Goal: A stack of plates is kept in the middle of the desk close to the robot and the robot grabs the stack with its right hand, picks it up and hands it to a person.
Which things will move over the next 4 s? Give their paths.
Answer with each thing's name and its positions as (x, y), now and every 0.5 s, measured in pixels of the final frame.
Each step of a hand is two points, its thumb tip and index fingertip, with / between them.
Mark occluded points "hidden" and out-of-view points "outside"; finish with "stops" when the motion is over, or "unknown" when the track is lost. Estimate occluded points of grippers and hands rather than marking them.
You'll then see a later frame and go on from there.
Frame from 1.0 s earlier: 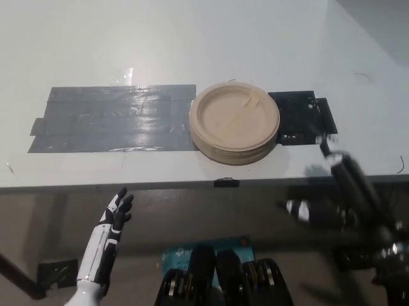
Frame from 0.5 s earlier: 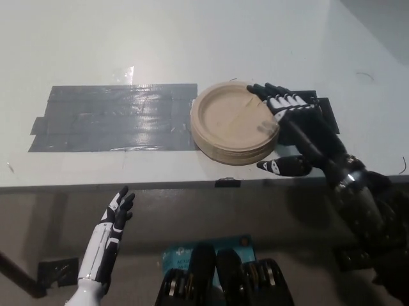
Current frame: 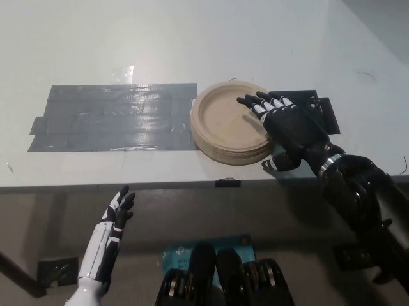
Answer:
stack of beige paper plates: (235, 123) (232, 123) (230, 119) (230, 113) (257, 86) (246, 78) (236, 64) hidden hidden
left robot hand: (127, 186)/(134, 194) (128, 183)/(135, 192) (130, 181)/(136, 189) (131, 180)/(137, 188) (132, 179)/(139, 187) (131, 178)/(138, 186) (133, 181)/(140, 189) stops
right robot hand: (262, 164)/(237, 99) (259, 164)/(233, 112) (250, 158)/(229, 121) (241, 154)/(226, 120) (251, 123)/(246, 90) (238, 117)/(235, 84) (229, 100)/(224, 67) (215, 123)/(206, 68) (238, 168)/(244, 89)
human hand: outside outside outside outside outside (245, 37)/(226, 40) (235, 28)/(215, 30) outside outside

